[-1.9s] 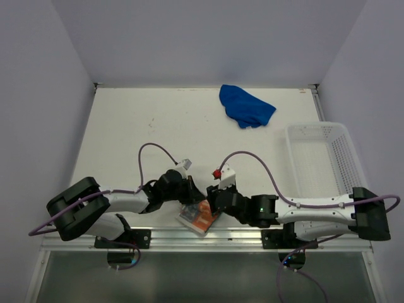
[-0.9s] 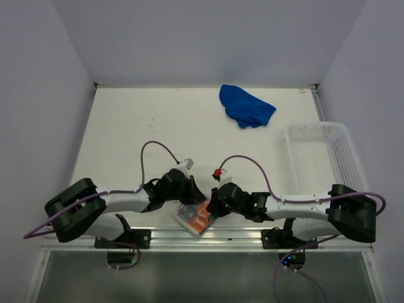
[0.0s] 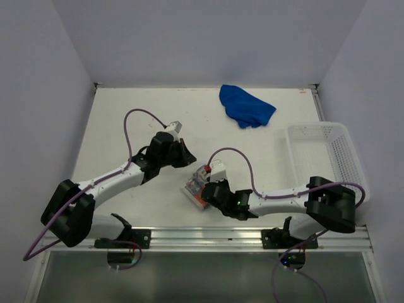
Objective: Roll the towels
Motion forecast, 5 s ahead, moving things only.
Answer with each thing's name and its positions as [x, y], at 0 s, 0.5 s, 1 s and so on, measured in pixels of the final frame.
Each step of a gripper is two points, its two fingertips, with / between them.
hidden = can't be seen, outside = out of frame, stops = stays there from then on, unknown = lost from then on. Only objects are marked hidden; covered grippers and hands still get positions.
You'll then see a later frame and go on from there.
orange and grey patterned towel: [200, 187] [200, 191] [200, 194] [201, 196] [202, 197] [200, 202] [199, 201] [196, 201] stops
robot's left gripper: [195, 159]/[195, 159] [195, 164]/[195, 164] [194, 173]/[194, 173] [198, 190]/[198, 190] [199, 190]/[199, 190] [199, 190]/[199, 190] [198, 191]/[198, 191] [198, 190]/[198, 190] [196, 169]/[196, 169] [194, 172]/[194, 172] [192, 188]/[192, 188]
robot's right gripper: [213, 186]/[213, 185] [207, 193]/[207, 193] [203, 199]/[204, 198] [204, 200]/[204, 200] [198, 201]/[204, 197] [202, 192]/[215, 187] [199, 199]/[211, 198] [201, 202]/[204, 202] [199, 197]/[202, 196] [197, 202]/[199, 200] [197, 204]/[198, 202]

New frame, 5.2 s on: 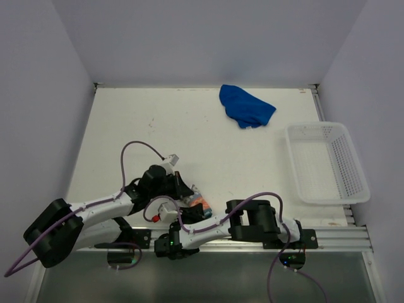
orange and grey patterned towel: [197, 202] [198, 202] [198, 202] [199, 205] [199, 208] [198, 208] [195, 207] [194, 205] [211, 192] [253, 159] [297, 142]
robot's left gripper: [193, 193]/[193, 193] [193, 195]/[193, 195] [194, 196]/[194, 196] [194, 196]/[194, 196] [193, 197]/[193, 197] [191, 198]/[191, 198] [187, 193]/[187, 193] [178, 165]/[179, 164] [166, 142]/[174, 141] [156, 137]/[170, 137] [149, 139]/[167, 138]
robot's right gripper: [198, 205]/[199, 203] [196, 208]/[200, 202] [190, 206]/[198, 198] [194, 196]/[206, 190] [193, 209]/[207, 204] [189, 213]/[203, 208] [191, 213]/[199, 210] [192, 213]/[199, 211] [207, 200]/[215, 198] [240, 163]/[249, 163] [299, 143]/[308, 147]

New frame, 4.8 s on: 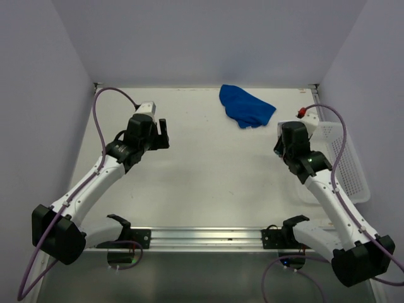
orange and grey patterned towel: [286, 140] [318, 148] [313, 148] [312, 146] stops
robot's left gripper: [149, 139]/[167, 138] [150, 139]/[168, 139] [152, 142]/[171, 141] [154, 144]/[173, 144] [156, 145]/[174, 145] [157, 145]/[175, 145] [156, 144]/[175, 144] [145, 140]/[166, 138] [135, 146]/[157, 143] stops
robot's right gripper: [282, 142]/[291, 145] [318, 148]/[325, 154] [310, 149]/[316, 154] [307, 146]/[313, 151] [305, 144]/[314, 152] [303, 140]/[315, 151] [309, 130]/[321, 141] [276, 111]/[289, 117] [245, 114]/[254, 115] [235, 126]/[244, 125] [241, 121]/[245, 120]

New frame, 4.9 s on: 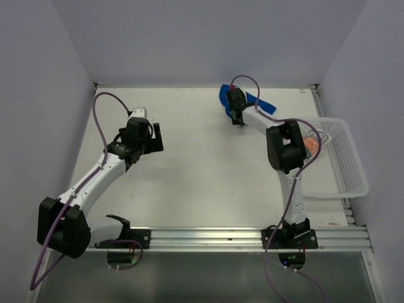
blue towel: [246, 107] [245, 105] [210, 129] [184, 156] [183, 164] [183, 164] [183, 164] [183, 164] [183, 164] [183, 164] [192, 161]
robot's left gripper: [137, 146]/[159, 143] [139, 146]/[161, 144] [134, 143]/[156, 139] [129, 140]/[151, 135] [132, 142]/[154, 138] [137, 144]/[158, 140] [137, 144]/[158, 140] [138, 144]/[159, 141] stops
robot's right gripper: [240, 121]/[245, 121] [243, 121]/[243, 121] [206, 111]/[206, 111] [205, 131]/[207, 130] [211, 158]/[217, 157] [214, 153]/[221, 154] [213, 162]/[221, 163] [215, 155]/[223, 156] [216, 148]/[221, 149] [215, 151]/[220, 151] [216, 151]/[216, 151]

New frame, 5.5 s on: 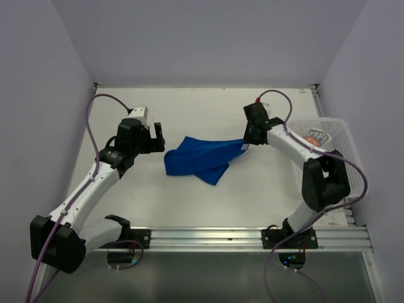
blue towel: [203, 158] [207, 158] [208, 158] [208, 157] [209, 150] [202, 148] [210, 150] [216, 151] stops
robot's left gripper: [143, 142]/[164, 141] [188, 163]/[205, 173] [210, 173]/[224, 185] [219, 176]/[224, 180] [198, 166]/[198, 166] [166, 145]/[168, 145] [159, 151]/[167, 150] [176, 164]/[184, 163] [189, 162]/[199, 163] stops
robot's right gripper: [248, 142]/[248, 142] [253, 149]/[253, 149] [251, 151]/[251, 151] [252, 152]/[252, 152] [256, 145]/[256, 145] [252, 127]/[252, 127] [262, 123]/[262, 123] [261, 134]/[261, 134] [261, 139]/[261, 139] stops

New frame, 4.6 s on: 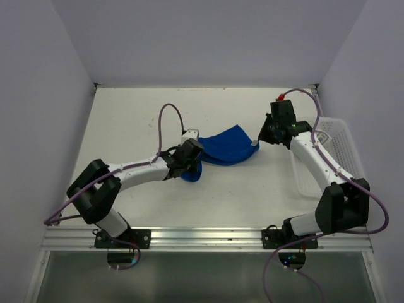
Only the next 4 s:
blue towel: [218, 151] [218, 151] [218, 151] [218, 152] [213, 150] [208, 148] [204, 149] [200, 150] [196, 151]
robot's left gripper: [189, 164]/[195, 164] [188, 164]/[197, 166] [186, 166]/[195, 167] [185, 167]/[188, 168] [179, 155]/[179, 155] [154, 151]/[154, 151] [129, 112]/[129, 112] [127, 110]/[127, 110] [131, 139]/[131, 139]
robot's right gripper: [260, 138]/[260, 138] [260, 139]/[260, 139] [259, 140]/[259, 140] [261, 141]/[261, 141] [265, 139]/[265, 139] [267, 131]/[267, 131] [272, 103]/[272, 103] [270, 111]/[270, 111] [270, 137]/[270, 137]

